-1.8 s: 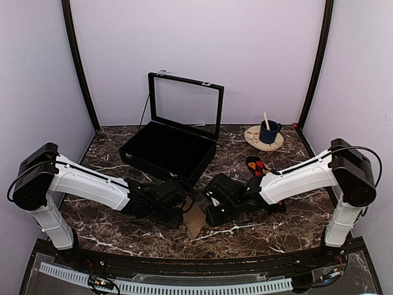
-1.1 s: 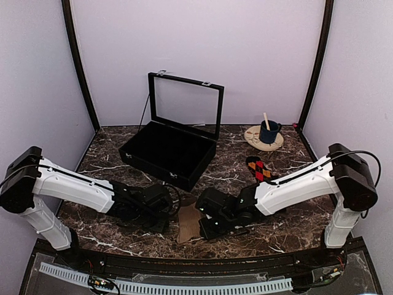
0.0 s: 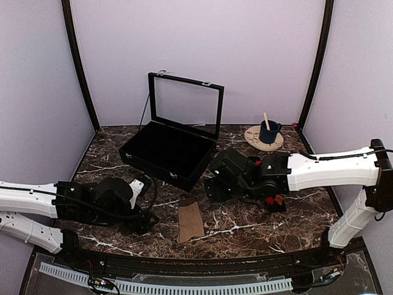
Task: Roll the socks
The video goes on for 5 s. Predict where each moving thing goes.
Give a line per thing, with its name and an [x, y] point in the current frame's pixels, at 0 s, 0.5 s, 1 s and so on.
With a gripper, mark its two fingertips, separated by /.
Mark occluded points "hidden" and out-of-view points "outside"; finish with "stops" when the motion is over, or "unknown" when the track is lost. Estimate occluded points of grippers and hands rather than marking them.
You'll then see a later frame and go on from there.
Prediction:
brown ribbed sock: [190, 221] [190, 221] [190, 221] [190, 221] [190, 221] [190, 221] [190, 221] [190, 221] [189, 222] [186, 224] [183, 226]
left gripper: [147, 232]/[158, 219] [161, 249]/[173, 240] [168, 255]/[181, 249] [169, 256]/[183, 252] [168, 258]/[183, 254] [168, 258]/[183, 255] [167, 256]/[183, 254] [167, 253]/[184, 249] [171, 249]/[184, 247] [174, 246]/[181, 246] [173, 244]/[177, 242]
right gripper: [205, 187]/[211, 202] [215, 191]/[221, 207] [223, 190]/[229, 206] [225, 190]/[232, 205] [226, 189]/[233, 204] [228, 188]/[234, 203] [229, 186]/[235, 201] [230, 187]/[236, 201] [233, 190]/[239, 204] [230, 200]/[238, 212] [221, 212]/[233, 225]

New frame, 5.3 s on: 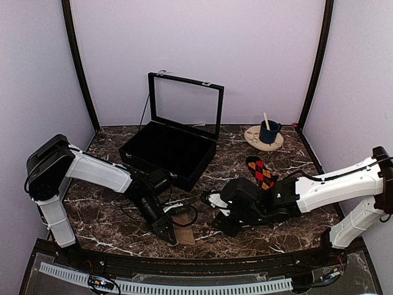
left gripper: [173, 244]/[176, 242] [171, 241]/[175, 239] [170, 241]/[174, 238] [169, 240]/[173, 238] [169, 240]/[173, 237] [168, 240]/[172, 237] [167, 237]/[171, 235] [165, 228]/[169, 225] [161, 220]/[166, 217] [158, 229]/[167, 223] [161, 248]/[172, 241]
right gripper: [216, 224]/[230, 236] [200, 238]/[219, 247] [187, 246]/[208, 253] [185, 248]/[204, 255] [182, 244]/[200, 251] [182, 242]/[201, 249] [182, 240]/[200, 246] [180, 240]/[198, 243] [180, 240]/[194, 241] [181, 240]/[190, 240] [184, 241]/[190, 239]

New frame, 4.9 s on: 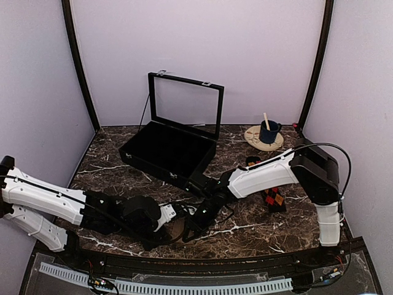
left gripper: [161, 245]/[172, 238] [159, 254]/[171, 249] [159, 256]/[172, 252] [159, 257]/[173, 255] [160, 257]/[175, 255] [161, 256]/[179, 254] [164, 253]/[182, 251] [167, 249]/[181, 247] [171, 245]/[180, 242] [175, 241]/[179, 238] [174, 240]/[178, 238]
right gripper: [184, 241]/[190, 239] [185, 240]/[191, 238] [185, 239]/[191, 238] [186, 239]/[192, 238] [187, 239]/[193, 238] [190, 238]/[196, 237] [194, 234]/[201, 234] [200, 233]/[208, 233] [206, 232]/[214, 233] [213, 231]/[221, 233] [210, 233]/[226, 238]

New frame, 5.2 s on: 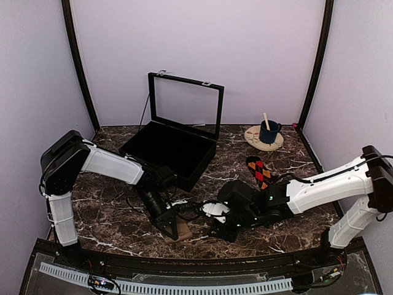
brown ribbed sock: [177, 228] [177, 228] hidden hidden hidden hidden [167, 227] [164, 229] [166, 230] [170, 230] hidden
left gripper: [174, 240]/[178, 238] [172, 239]/[176, 237] [168, 236]/[173, 234] [165, 233]/[170, 231] [161, 231]/[167, 228] [159, 228]/[165, 225] [158, 221]/[164, 218] [152, 210]/[157, 206] [152, 218]/[159, 213] [161, 235]/[171, 228] [164, 243]/[174, 236]
right gripper: [209, 234]/[228, 241] [195, 249]/[213, 256] [191, 248]/[208, 253] [187, 246]/[204, 251] [183, 243]/[199, 248] [179, 239]/[196, 244] [179, 239]/[195, 244] [175, 240]/[192, 245] [176, 241]/[188, 243] [179, 241]/[184, 240] [180, 241]/[185, 240]

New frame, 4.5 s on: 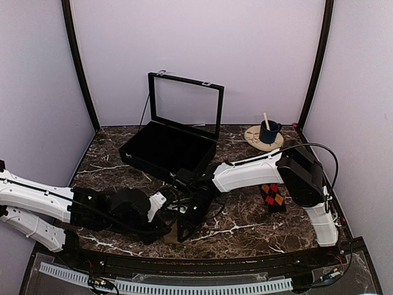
brown ribbed sock: [170, 230] hidden hidden hidden hidden hidden hidden hidden [179, 234] [181, 235] [182, 236]
left gripper: [162, 236]/[171, 229] [164, 244]/[175, 237] [167, 252]/[178, 244] [168, 254]/[180, 247] [169, 255]/[181, 247] [170, 255]/[182, 248] stops
right gripper: [179, 241]/[184, 240] [180, 241]/[186, 240] [182, 242]/[187, 240] [183, 242]/[189, 240] [185, 241]/[190, 239] [186, 241]/[192, 239] [186, 241]/[192, 239] [187, 241]/[192, 240] [187, 242]/[192, 241] [189, 243]/[194, 242] [190, 244]/[195, 243]

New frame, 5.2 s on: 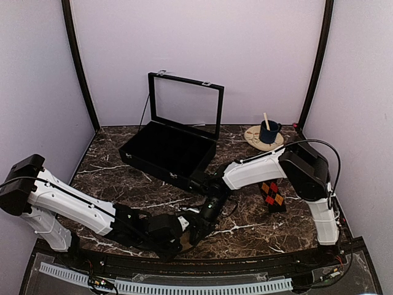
left gripper: [169, 259]/[180, 250] [169, 257]/[180, 249] [174, 253]/[179, 251] [172, 254]/[176, 252] [171, 253]/[174, 250] [170, 252]/[174, 249] [170, 252]/[174, 249] [169, 248]/[173, 244] [168, 243]/[173, 240] [168, 239]/[173, 235] [168, 239]/[173, 236]
right gripper: [190, 244]/[196, 243] [198, 237]/[203, 237] [204, 225]/[210, 226] [211, 219]/[223, 222] [204, 231]/[225, 239] [195, 242]/[216, 249] [187, 253]/[207, 259] [188, 253]/[207, 259] [189, 254]/[207, 259] [191, 253]/[207, 258] [193, 249]/[205, 251]

